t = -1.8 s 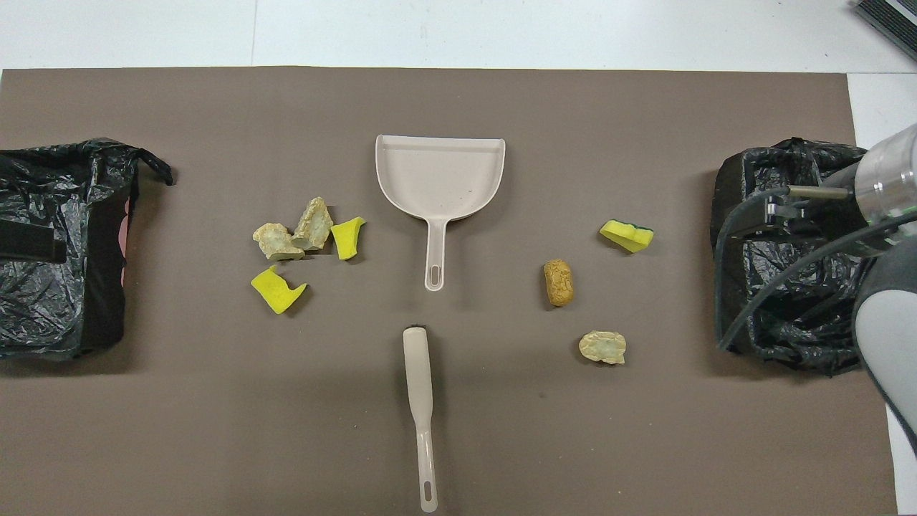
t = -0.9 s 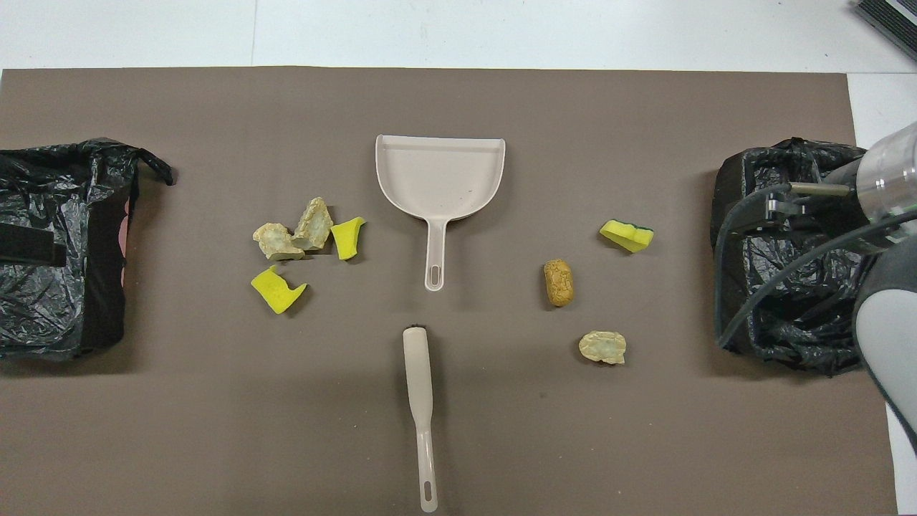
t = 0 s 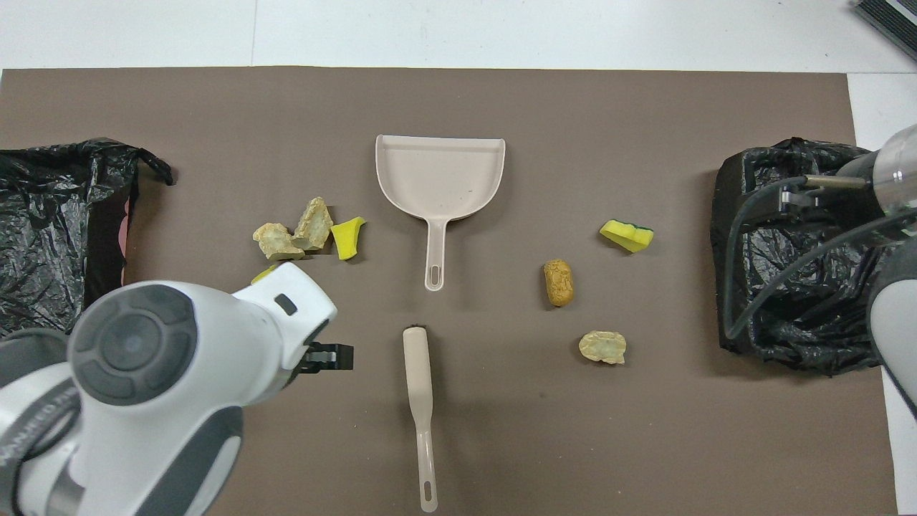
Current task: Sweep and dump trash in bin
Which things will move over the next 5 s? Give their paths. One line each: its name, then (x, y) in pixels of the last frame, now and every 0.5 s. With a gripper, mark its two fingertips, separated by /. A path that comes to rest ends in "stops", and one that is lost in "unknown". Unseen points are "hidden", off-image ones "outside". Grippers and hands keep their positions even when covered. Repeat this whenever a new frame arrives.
beige hand brush: (421, 413) (421, 413) (421, 413) (421, 413) (416, 414) (397, 421) (293, 383) (221, 337) (200, 307) (201, 297) (208, 299)
robot's left gripper: (327, 353)/(257, 354) (421, 408)/(362, 410) (444, 443)/(389, 442) (441, 451)/(397, 450) (416, 454)/(401, 454) (363, 469)/(347, 468) (284, 425)/(266, 426) (207, 349)/(189, 353) (205, 330)/(189, 336) (218, 329)/(203, 336) (220, 330)/(205, 336)
robot's right gripper: (827, 232)/(744, 223) (722, 199)/(649, 196) (624, 187)/(560, 185) (533, 195)/(475, 193) (488, 208)/(433, 205) (464, 225)/(411, 224) (455, 228)/(411, 227) (438, 234)/(421, 233) (451, 222)/(433, 224) (460, 228)/(444, 235) (477, 223)/(464, 235)

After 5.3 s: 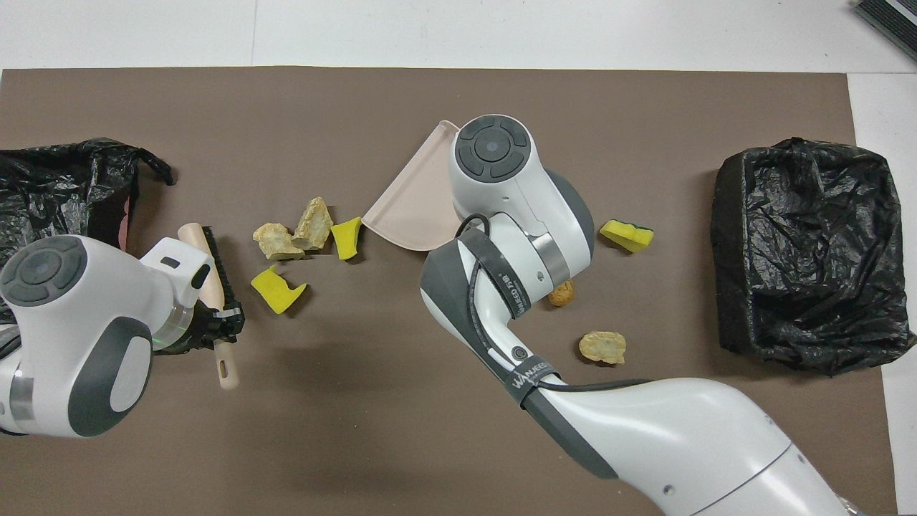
beige dustpan: (443, 202) (444, 234) (440, 242) (438, 247) (438, 247) (438, 248) (438, 248) (440, 248) (441, 247) (470, 230) (531, 195)
beige hand brush: (212, 301) (245, 298) (265, 290) (320, 271) (346, 276) (335, 261) (317, 260) (347, 282) (362, 305) (356, 325) (385, 358)
bread chunk: (277, 241) (277, 241) (283, 239) (341, 224) (374, 227) (383, 229) (383, 229) (400, 235) (417, 241) (444, 226) (502, 194)
bread chunk: (312, 225) (312, 225) (314, 225) (363, 217) (395, 218) (411, 224) (411, 224) (425, 232) (439, 240) (469, 224) (530, 191)
small yellow sponge piece: (347, 236) (347, 236) (347, 236) (395, 231) (429, 232) (440, 238) (440, 238) (451, 243) (462, 247) (493, 231) (557, 199)
notched yellow sponge piece: (277, 290) (285, 291) (301, 288) (355, 272) (380, 279) (396, 277) (396, 277) (407, 280) (418, 282) (446, 267) (506, 238)
robot's left gripper: (228, 334)/(212, 340) (258, 331)/(243, 336) (294, 312)/(280, 317) (340, 308)/(326, 309) (356, 310)/(342, 308) (333, 300)/(318, 299) (341, 314)/(326, 313) (378, 336)/(363, 333) (356, 345)/(340, 345) (339, 381)/(322, 382) (413, 417)/(398, 419)
robot's right gripper: (491, 223)/(480, 237) (498, 240)/(491, 256) (494, 245)/(490, 262) (493, 245)/(489, 263) (493, 245)/(489, 263) (494, 246)/(490, 263) (493, 246)/(489, 263) (495, 246)/(491, 263) (496, 245)/(492, 262) (534, 212)/(531, 231) (621, 183)/(616, 203)

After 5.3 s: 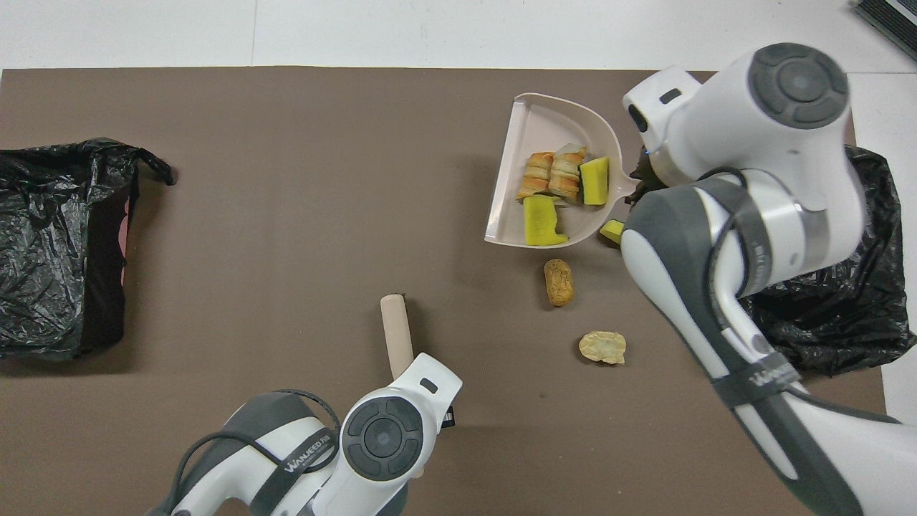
beige dustpan: (567, 175) (633, 164) (845, 207) (865, 229) (859, 226) (877, 226) (896, 216) (905, 208) (830, 191) (769, 174) (610, 148)
bread chunk: (536, 175) (598, 164) (810, 207) (826, 231) (814, 227) (765, 191) (765, 191) (765, 191) hidden hidden (765, 191)
bread chunk: (566, 172) (631, 161) (847, 202) (862, 228) (849, 227) (764, 231) (764, 232) (764, 232) hidden (764, 232) (764, 232)
small yellow sponge piece: (595, 181) (661, 169) (878, 210) (895, 235) (882, 231) (802, 249) (809, 247) (811, 247) hidden hidden (811, 247)
notched yellow sponge piece: (542, 221) (606, 210) (819, 252) (836, 275) (824, 273) (781, 290) (786, 312) (788, 318) (788, 318) hidden (788, 318)
robot's left gripper: (418, 414)/(403, 417) (422, 409)/(393, 415) (400, 364)/(345, 375) (314, 333)/(255, 341) (225, 321)/(164, 326) (150, 301)/(83, 304) (90, 301)/(7, 304) (81, 293)/outside (80, 282)/outside (72, 280)/outside (67, 280)/outside
robot's right gripper: (707, 168)/(703, 189) (870, 175)/(867, 196) outside outside outside outside outside outside outside/(914, 218) (772, 183)/(752, 202) (597, 182)/(576, 191)

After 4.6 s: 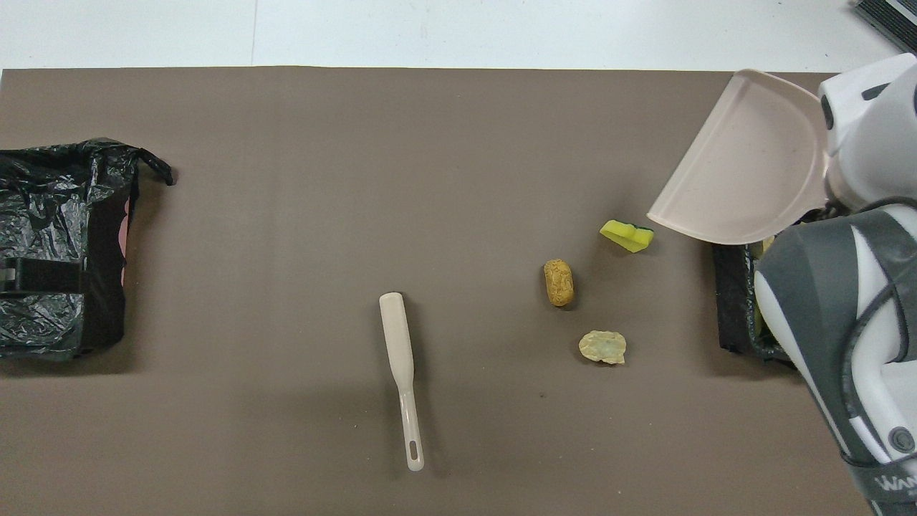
beige dustpan: (762, 172) (590, 145) (524, 143) (426, 169) (390, 191) (400, 190) (406, 188) stops
robot's left gripper: (69, 280)/outside (67, 280)/outside (67, 280)/outside (67, 280)/outside (67, 280)/outside (67, 280)/outside (67, 280)/outside (67, 280)/outside (73, 273)/outside (143, 180)/(68, 189) (249, 146)/(183, 153)
robot's right gripper: (752, 181)/(731, 199) (577, 184)/(556, 192) (465, 202)/(446, 203) (426, 217)/(407, 218) (397, 239)/(379, 239) (410, 233)/(392, 234) (417, 229)/(396, 229) (427, 218)/(388, 217) (438, 244)/(385, 246) (448, 322)/(397, 330) (436, 398)/(393, 410)

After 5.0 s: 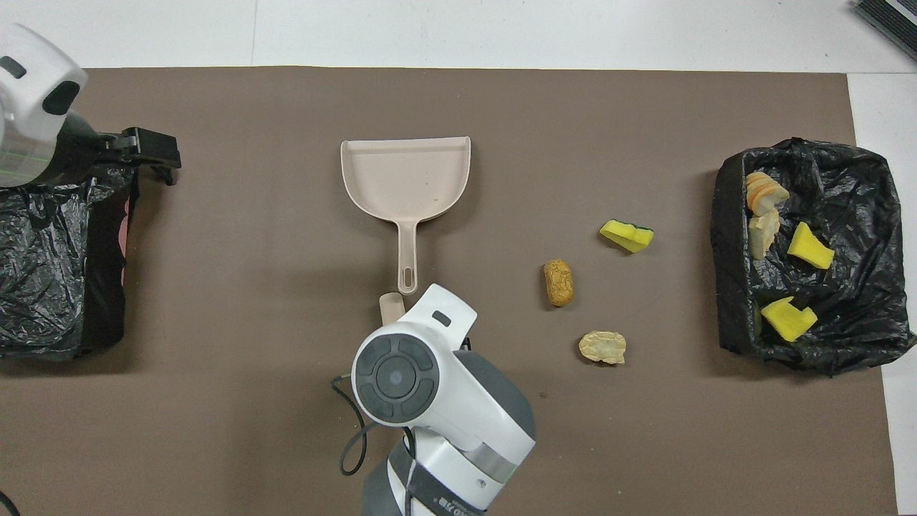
beige dustpan: (407, 195) (407, 195) (407, 195) (407, 195) (406, 193) (394, 199) (364, 237) (353, 267) (374, 276) (382, 277) (383, 277)
beige hand brush: (403, 377) (403, 377) (401, 377) (408, 382) (466, 387) (570, 387) (591, 388) (580, 356) (541, 326) (483, 339) (439, 363)
brown nugget: (559, 282) (559, 282) (559, 282) (559, 282) (559, 282) (559, 282) (559, 282) (559, 282) (523, 265) (457, 259) (444, 257)
pale flat food scrap: (603, 347) (603, 347) (603, 347) (603, 347) (603, 347) (605, 344) (613, 333) (597, 306) (557, 272) (487, 272) (454, 290)
robot's left gripper: (249, 146)/(183, 153) (361, 171)/(301, 179) (408, 213)/(353, 217) (433, 250)/(381, 251) (407, 257)/(387, 257) (349, 242)/(333, 234) (255, 257)/(247, 240) (265, 295)/(260, 277) (294, 308)/(288, 291) (302, 311)/(296, 294) (302, 311)/(296, 294)
robot's right gripper: (436, 398)/(393, 410) (427, 422)/(395, 431) (417, 425)/(402, 430) (429, 441)/(413, 441) (512, 442)/(496, 436) (575, 454)/(559, 446) (597, 457)/(583, 448) (566, 409)/(552, 402) (511, 373)/(497, 369) (462, 406)/(447, 405) (431, 418)/(414, 419)

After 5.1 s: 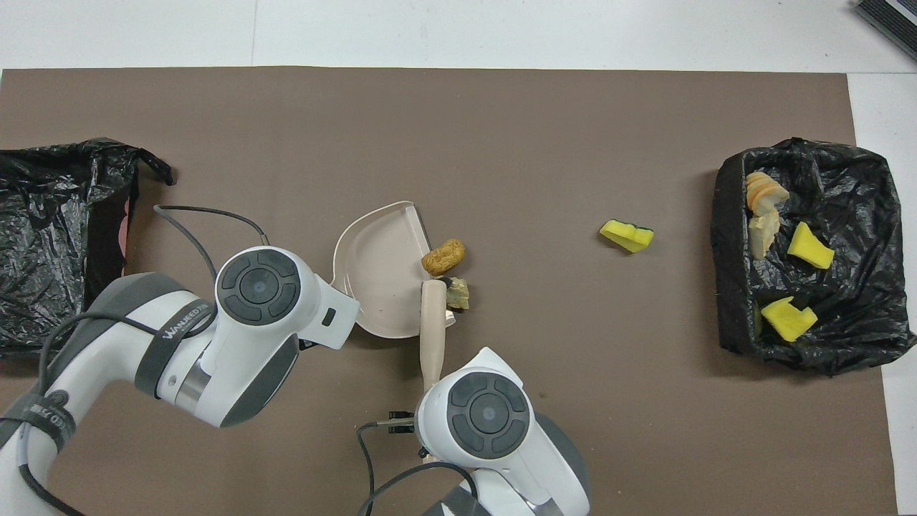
beige dustpan: (383, 277) (383, 277) (381, 275) (381, 275) (381, 274) (380, 274) (379, 273) (377, 271) (375, 269) (366, 257) (337, 239)
beige hand brush: (433, 367) (429, 350) (538, 308) (641, 269) (673, 257) (652, 268) (558, 297) (465, 317) (430, 321) (425, 316) (449, 340)
yellow-green sponge wedge: (626, 235) (626, 235) (626, 235) (626, 235) (626, 235) (602, 236) (524, 248) (432, 268) (391, 272) (387, 271) (386, 242)
brown nugget: (443, 257) (443, 257) (443, 255) (443, 255) (443, 254) (442, 254) (426, 255) (398, 257) (359, 266) (352, 262) (325, 246)
pale flat food scrap: (450, 292) (450, 285) (449, 283) (449, 282) (449, 281) (448, 281) (435, 283) (411, 287) (372, 292) (372, 285) (354, 263)
robot's right gripper: (427, 415)/(411, 416) (446, 405)/(428, 406) (569, 362)/(552, 362) (680, 316)/(662, 317) (710, 294)/(694, 296) (659, 315)/(644, 317) (560, 347)/(545, 351) (470, 362)/(455, 365) (442, 368)/(427, 372) (454, 369)/(438, 374) (470, 389)/(453, 392)

